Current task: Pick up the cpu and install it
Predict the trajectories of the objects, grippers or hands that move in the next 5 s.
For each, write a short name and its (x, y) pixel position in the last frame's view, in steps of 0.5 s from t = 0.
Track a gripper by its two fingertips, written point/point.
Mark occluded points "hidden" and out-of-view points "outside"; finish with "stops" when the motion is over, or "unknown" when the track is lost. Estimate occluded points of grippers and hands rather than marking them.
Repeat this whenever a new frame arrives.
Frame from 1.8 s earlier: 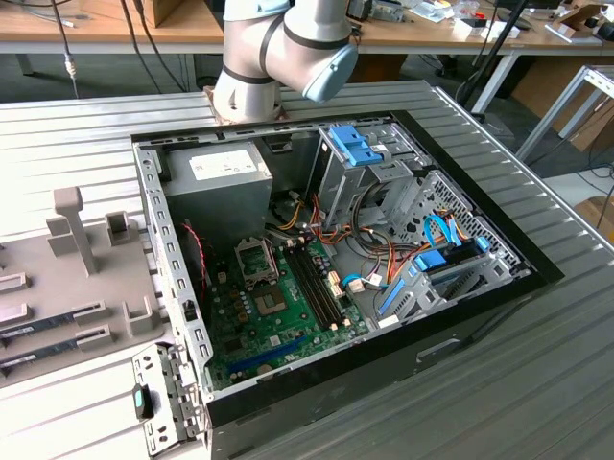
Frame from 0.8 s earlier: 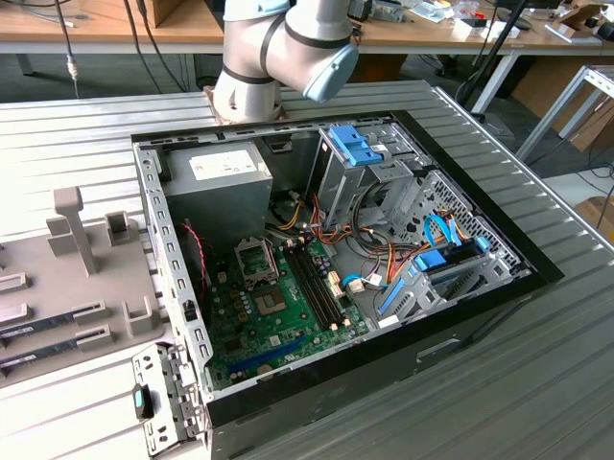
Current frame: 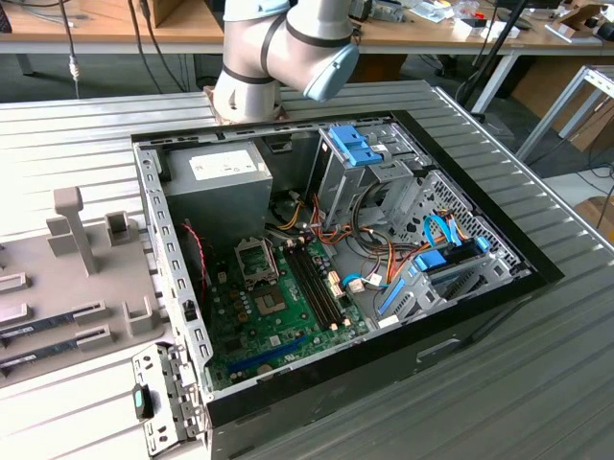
square silver CPU chip: hidden hidden hidden (14, 33) (33, 36) (49, 40) (64, 43) (73, 45) (82, 47) (91, 48) (102, 51)
gripper: outside (13, 30)/outside (30, 34)/outside (45, 36)/outside (62, 39)/(3, 45) (76, 42)/(19, 48) (90, 45)/(35, 50) (99, 46)/(45, 52) (108, 48)/(54, 54) (117, 50)/(65, 56) (129, 52)/(78, 58)

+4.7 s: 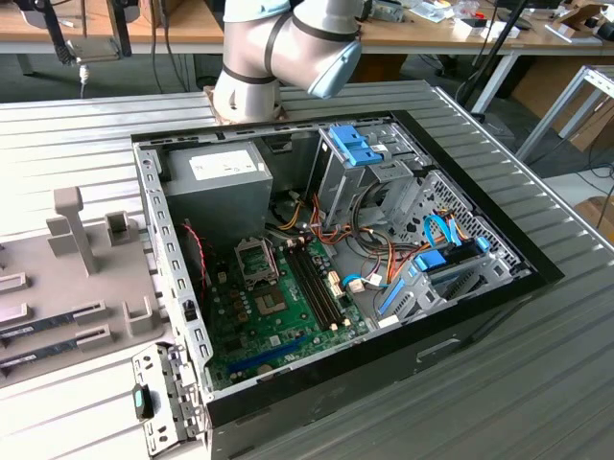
square silver CPU chip: (94, 49) (107, 52) (120, 55) (132, 58) (143, 61) (149, 64) (155, 67) (161, 70) (167, 73) (173, 75) (177, 78)
gripper: (120, 51)/(69, 56) (134, 53)/(84, 59) (145, 55)/(96, 61) (155, 58)/(108, 63) (164, 60)/(118, 66) (172, 64)/(126, 70) (177, 67)/(133, 73) (182, 69)/(138, 75) (186, 72)/(143, 78) (190, 74)/(148, 80) (196, 76)/(154, 82)

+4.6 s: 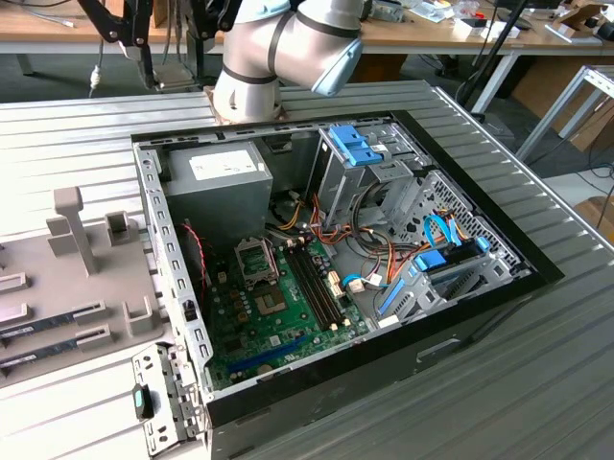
square silver CPU chip: (174, 76) (178, 78) (184, 81) (191, 83) (199, 88) (206, 95) (210, 105) (215, 115) (218, 118) (221, 121) (224, 124)
gripper: (192, 74)/(149, 80) (196, 77)/(155, 83) (204, 80)/(163, 86) (209, 82)/(169, 89) (214, 84)/(175, 91) (225, 102)/(189, 109) (228, 107)/(192, 114) (231, 113)/(196, 120) (234, 117)/(199, 124) (236, 120)/(202, 127) (239, 123)/(205, 130)

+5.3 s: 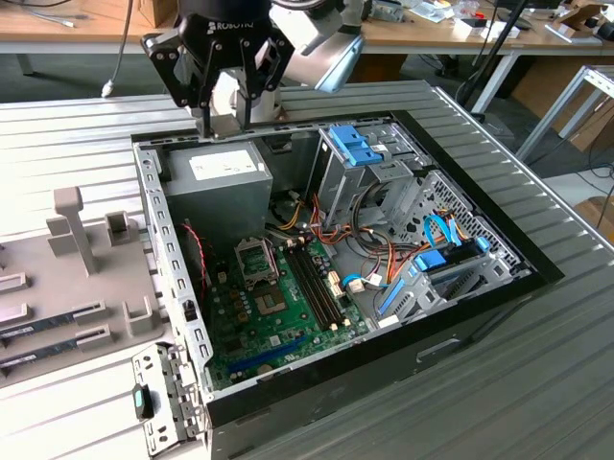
square silver CPU chip: (225, 126) (228, 129) (230, 131) (233, 134) (236, 137) (239, 140) (241, 142) (243, 145) (244, 147) (245, 150) (246, 153)
gripper: (240, 124)/(206, 131) (242, 127)/(209, 134) (245, 129)/(212, 136) (248, 133)/(216, 140) (250, 135)/(218, 142) (253, 138)/(221, 145) (255, 140)/(224, 147) (256, 143)/(225, 150) (257, 146)/(227, 153) (258, 149)/(228, 156) (259, 151)/(229, 158)

